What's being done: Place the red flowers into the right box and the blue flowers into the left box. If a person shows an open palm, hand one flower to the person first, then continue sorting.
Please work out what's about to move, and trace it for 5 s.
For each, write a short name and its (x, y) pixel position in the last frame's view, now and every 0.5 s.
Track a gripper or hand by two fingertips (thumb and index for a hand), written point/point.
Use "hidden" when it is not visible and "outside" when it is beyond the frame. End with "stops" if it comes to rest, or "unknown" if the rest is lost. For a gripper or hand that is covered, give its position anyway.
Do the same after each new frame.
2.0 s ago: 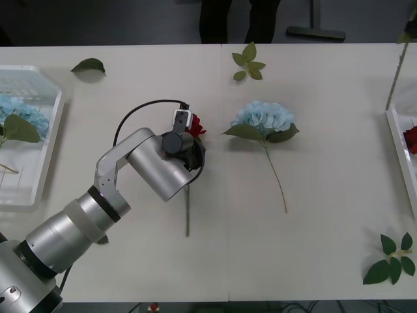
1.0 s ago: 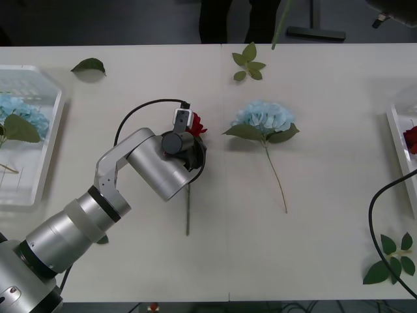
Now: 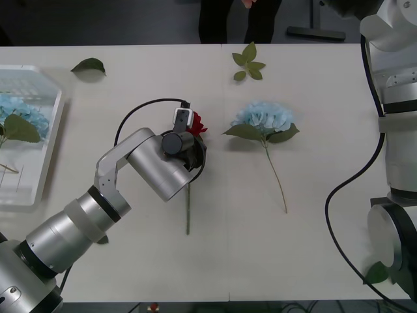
red rose: (192, 165) (192, 165) (192, 165) (192, 165) (194, 161) (194, 127) (212, 93) (243, 67) (269, 47) (274, 45) (275, 44)
robot's left gripper: (190, 148)/(189, 148) (190, 148)/(189, 148) (190, 148)/(189, 148) (190, 148)/(189, 148) (190, 149)/(190, 149) (194, 116)/(194, 116) (209, 58)/(209, 58) (230, 5)/(230, 5) (264, 11)/(263, 11) (268, 10)/(267, 10) (268, 10)/(267, 10)
robot's right gripper: outside outside outside outside outside (314, 35)/outside (348, 59)/(376, 28) (351, 126)/(377, 98) (330, 137)/(354, 115) (323, 121)/(326, 108) (300, 151)/(301, 130)

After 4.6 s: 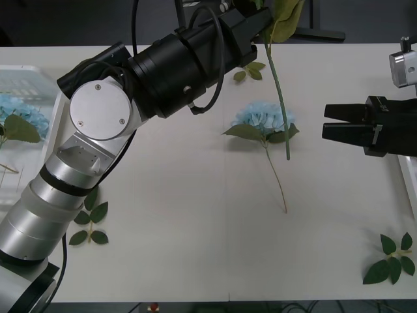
red rose: (275, 44) (275, 44) (275, 44) (275, 43) (276, 42) (276, 42) (309, 38) (381, 34) hidden hidden hidden
robot's left gripper: (268, 10)/(267, 10) (268, 10)/(267, 10) (268, 10)/(267, 10) (268, 10)/(267, 10) (268, 9)/(267, 10) (284, 9)/(255, 18) (236, 65)/(214, 61) (196, 77)/(180, 67) stops
robot's right gripper: (323, 126)/(325, 109) (293, 152)/(293, 131) (266, 132)/(269, 111) (254, 125)/(255, 121) (254, 122)/(255, 122) (255, 120)/(255, 119) (275, 109)/(275, 109) (406, 91)/(407, 91) outside outside outside

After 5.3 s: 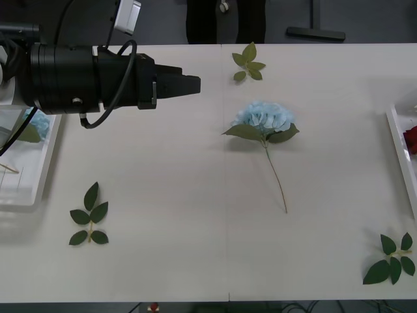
robot's right gripper: outside outside outside outside (410, 140)/outside (344, 154)/(384, 146) (306, 160)/(345, 151) (281, 168)/(317, 157) (260, 164)/(295, 156) (247, 163)/(280, 156) (249, 164)/(272, 160)

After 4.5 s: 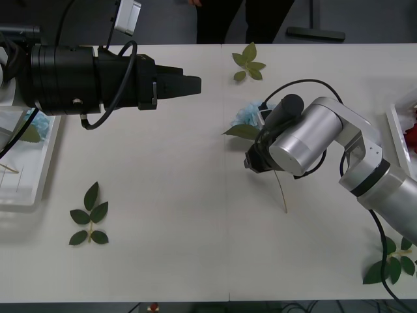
blue hydrangea: (265, 140) (265, 140) (276, 117) (288, 93) (295, 69) (284, 42) (272, 15) hidden hidden hidden hidden
human hand: (191, 3)/(200, 5) (192, 3)/(201, 6) (192, 2)/(200, 18) (192, 1)/(199, 31) (195, 1)/(199, 41) (208, 3)/(202, 40) (221, 5)/(205, 39) (220, 5)/(213, 31) (210, 4)/(226, 18) (200, 8)/(214, 18) (198, 6)/(210, 14)
robot's right gripper: (247, 163)/(280, 156) (249, 164)/(272, 160) (260, 162)/(260, 162) (263, 133)/(263, 133) (296, 99)/(296, 99) (273, 47)/(273, 47) outside outside outside outside outside

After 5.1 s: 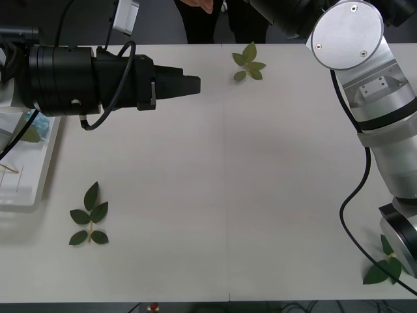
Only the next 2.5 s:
robot's left gripper: (197, 83)/(182, 74) (197, 83)/(182, 74) (197, 83)/(182, 74) (176, 112)/(165, 93) (145, 112)/(143, 78) (142, 143)/(143, 103)
robot's right gripper: outside outside outside (307, 14)/outside (320, 71)/(329, 38) (307, 108)/(308, 66)

